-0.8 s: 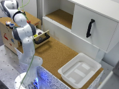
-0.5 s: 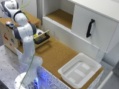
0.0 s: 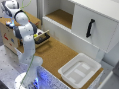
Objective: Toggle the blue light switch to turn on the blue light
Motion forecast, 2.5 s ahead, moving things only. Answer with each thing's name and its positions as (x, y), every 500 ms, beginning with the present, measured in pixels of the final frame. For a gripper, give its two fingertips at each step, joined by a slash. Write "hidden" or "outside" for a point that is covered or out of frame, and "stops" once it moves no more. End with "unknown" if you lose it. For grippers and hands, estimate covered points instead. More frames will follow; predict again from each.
gripper: (13, 20)/(13, 20) (13, 18)/(13, 18) (17, 17)/(11, 17) (20, 18)/(14, 17) (25, 19)/(20, 18) (27, 23)/(22, 21)

